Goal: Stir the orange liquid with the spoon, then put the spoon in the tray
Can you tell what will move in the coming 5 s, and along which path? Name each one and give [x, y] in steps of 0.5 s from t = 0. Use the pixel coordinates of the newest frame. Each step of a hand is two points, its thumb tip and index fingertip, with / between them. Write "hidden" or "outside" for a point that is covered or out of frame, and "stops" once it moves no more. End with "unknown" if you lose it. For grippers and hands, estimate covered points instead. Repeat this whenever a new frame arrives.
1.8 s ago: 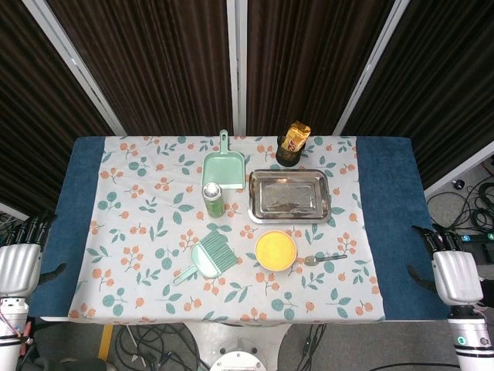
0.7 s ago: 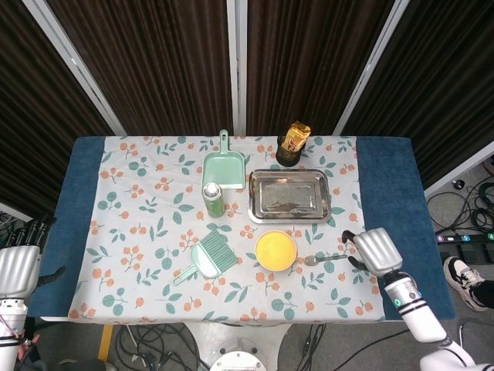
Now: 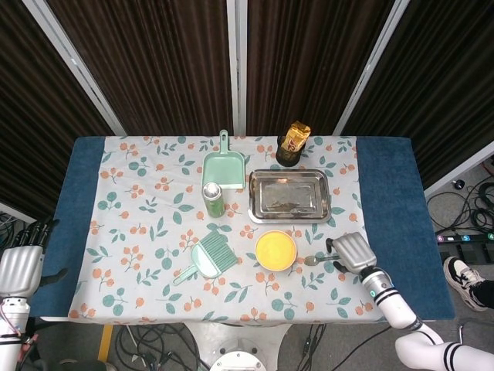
metal spoon: [323, 259] [323, 259] [324, 261] [319, 252] [294, 248] [282, 247] [282, 247] [282, 247] [281, 245] [282, 236] [281, 232]
left robot hand: [67, 269]/[59, 220] [66, 271]/[57, 221] [65, 271]/[56, 222] [63, 271]/[53, 222] [60, 272]/[51, 223] [60, 272]/[49, 224] stops
right robot hand: [334, 263]/[330, 252] [331, 262]/[327, 254] [330, 261]/[327, 256] [323, 251]/[322, 247] [299, 245]/[295, 240] [289, 243]/[280, 234] [289, 244]/[278, 232] [287, 244]/[279, 234] [286, 242]/[278, 234] [286, 232]/[279, 228] [284, 228]/[276, 223]

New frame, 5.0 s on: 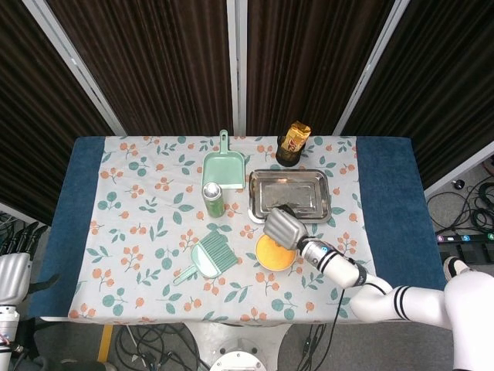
metal spoon: [281, 231] [277, 240] [281, 232] [277, 238] [277, 241] [280, 238] [279, 235] [276, 235] [275, 233] [278, 235] [277, 238]
right robot hand: [284, 227]/[276, 223] [280, 238]/[273, 234] [285, 228]/[277, 223] [280, 237]/[272, 232] [280, 240]/[272, 236] [284, 235]/[275, 231] [283, 234]/[275, 229] [279, 238]/[271, 233] [278, 238]/[271, 234] [281, 241]/[275, 237] [280, 244]/[275, 240]

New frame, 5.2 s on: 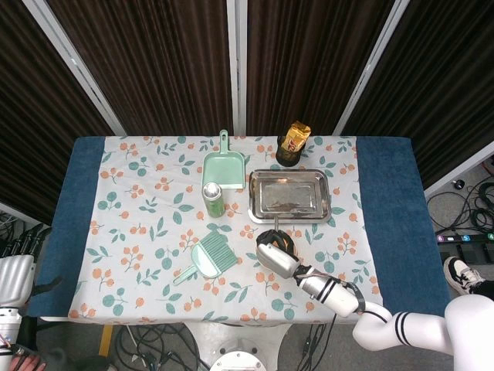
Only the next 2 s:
metal spoon: [276, 239] [282, 226] [293, 205] [299, 194] [297, 193]
right robot hand: [279, 246]/[274, 241] [286, 222]/[277, 216] [297, 204]/[291, 198] [305, 195]/[300, 187] [312, 201]/[306, 186]

